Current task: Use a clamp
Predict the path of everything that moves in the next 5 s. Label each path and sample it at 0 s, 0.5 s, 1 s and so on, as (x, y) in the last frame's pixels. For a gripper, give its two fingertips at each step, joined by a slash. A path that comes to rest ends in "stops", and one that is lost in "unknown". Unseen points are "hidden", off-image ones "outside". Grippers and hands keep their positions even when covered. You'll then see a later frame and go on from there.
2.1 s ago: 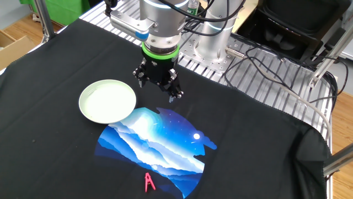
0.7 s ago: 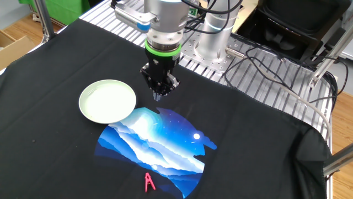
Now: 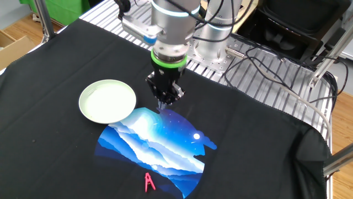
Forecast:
gripper: (163, 108)/(163, 108) (166, 120)/(166, 120) (167, 137)/(167, 137) (163, 144)/(163, 144) (162, 144)/(162, 144) (161, 145)/(161, 145) (161, 144)/(161, 144) (161, 144)/(161, 144) (161, 149)/(161, 149) (160, 165)/(160, 165) (157, 176)/(157, 176)

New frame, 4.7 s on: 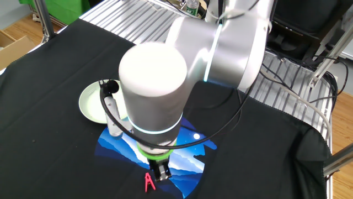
gripper: (158, 172)/(158, 172) (155, 180)/(155, 180) (152, 186)/(152, 186) (147, 193)/(151, 188) (144, 193)/(149, 189) (140, 193)/(151, 187) (141, 190)/(153, 185) stops

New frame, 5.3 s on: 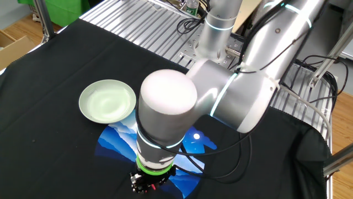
gripper: (143, 190)/(155, 186) (147, 190)/(153, 188) (145, 190)/(156, 187) (144, 191)/(156, 187) (144, 190)/(156, 187) (147, 190)/(153, 188) (147, 189)/(153, 188) (148, 190)/(152, 188) (149, 189)/(153, 186) (151, 185)/(154, 181) (153, 175)/(155, 170)

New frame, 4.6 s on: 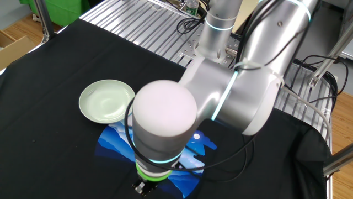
red clothespin clamp: hidden (145, 168) (144, 158) (143, 147) (141, 144) (140, 143) (138, 142) (138, 141) (138, 141) hidden hidden
gripper: (150, 187)/(154, 183) (153, 177)/(155, 173) (152, 164)/(153, 160) (151, 150)/(151, 146) (149, 146)/(149, 142) (147, 144)/(146, 140) (147, 144)/(146, 140) (146, 144)/(147, 140) (146, 144)/(147, 139) (146, 144)/(147, 140) (144, 140)/(146, 136)

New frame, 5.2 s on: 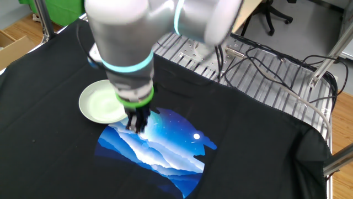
red clothespin clamp: hidden (135, 113) (136, 104) (138, 103) stops
gripper: (141, 128)/(142, 124) (142, 113)/(143, 109) (143, 105)/(143, 101) (147, 102)/(146, 98) (147, 101)/(146, 97) (144, 99)/(142, 96) stops

